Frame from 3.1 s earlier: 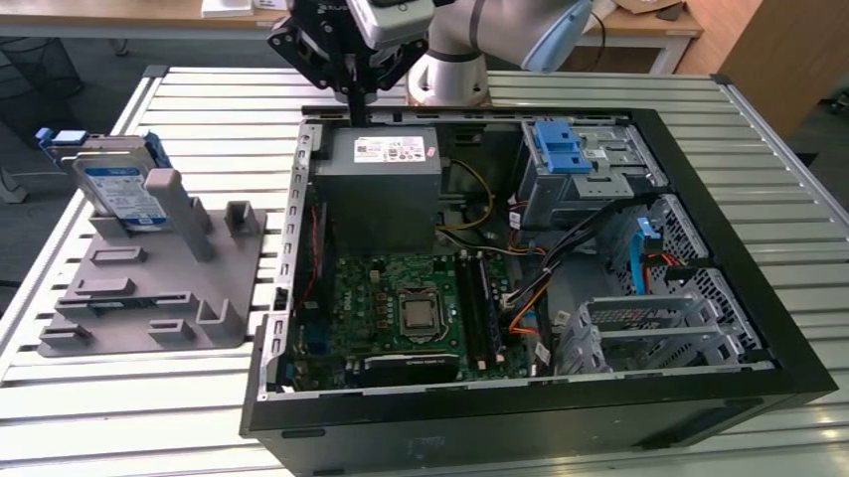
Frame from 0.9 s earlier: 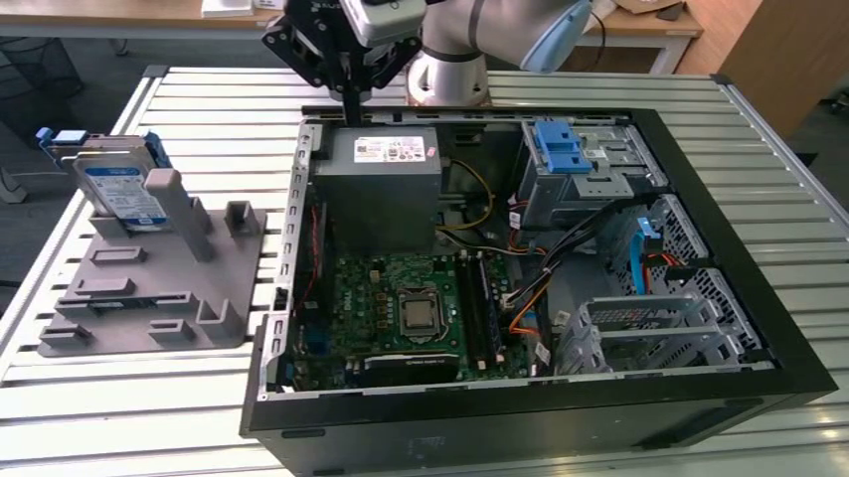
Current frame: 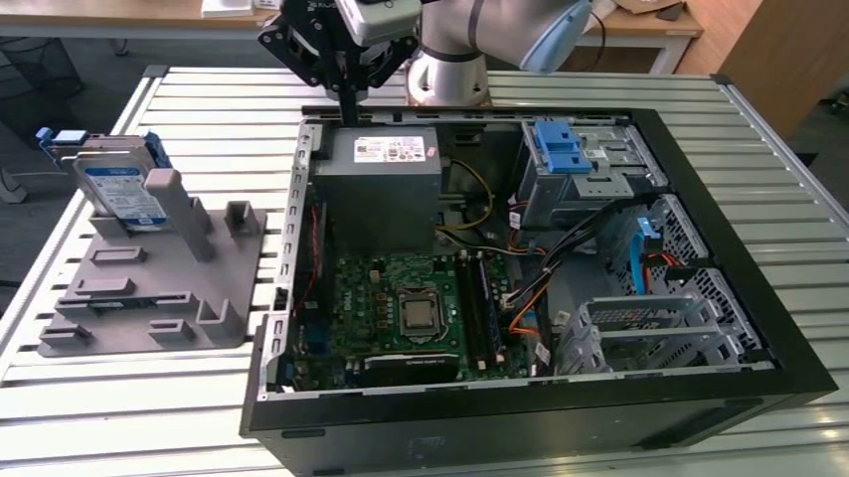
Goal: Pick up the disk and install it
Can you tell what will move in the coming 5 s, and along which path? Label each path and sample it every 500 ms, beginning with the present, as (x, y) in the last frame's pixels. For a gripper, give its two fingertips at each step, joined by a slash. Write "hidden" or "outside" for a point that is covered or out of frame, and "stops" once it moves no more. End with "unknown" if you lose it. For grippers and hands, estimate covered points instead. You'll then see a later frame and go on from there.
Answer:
gripper: (354, 121)/(353, 121) (352, 121)/(351, 121) (350, 121)/(349, 121) (348, 121)/(347, 121) (346, 121)/(346, 121) (345, 121)/(344, 121) (342, 121)/(342, 121) (341, 121)/(340, 121) stops

